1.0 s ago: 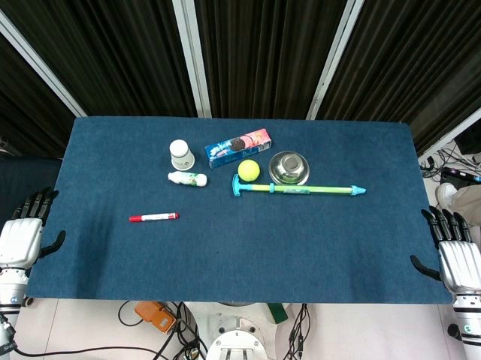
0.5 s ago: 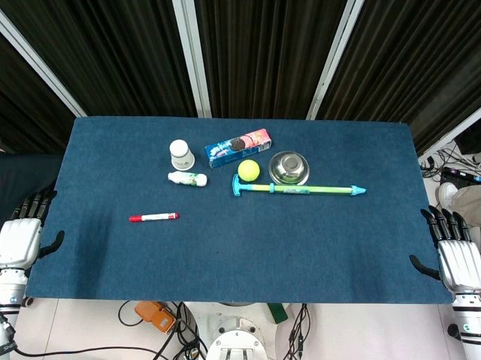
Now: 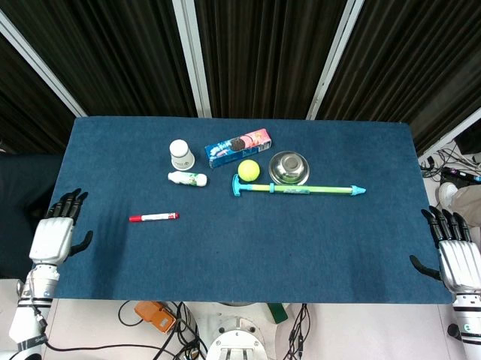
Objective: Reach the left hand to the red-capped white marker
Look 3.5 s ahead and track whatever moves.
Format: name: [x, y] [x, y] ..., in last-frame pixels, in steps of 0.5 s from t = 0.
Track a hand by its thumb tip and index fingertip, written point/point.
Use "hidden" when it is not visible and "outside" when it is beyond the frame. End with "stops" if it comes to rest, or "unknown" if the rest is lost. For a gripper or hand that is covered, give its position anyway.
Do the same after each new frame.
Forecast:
red-capped white marker: [154, 218] [154, 218] [154, 218] [154, 218] [154, 218] [154, 218] [153, 208] [152, 190]
left robot hand: [91, 232]/[87, 193] [139, 227]/[144, 201] [154, 224]/[159, 205] [161, 226]/[164, 208] [158, 225]/[161, 209] [156, 223]/[158, 212] [155, 212]/[157, 203] [154, 194]/[157, 185]

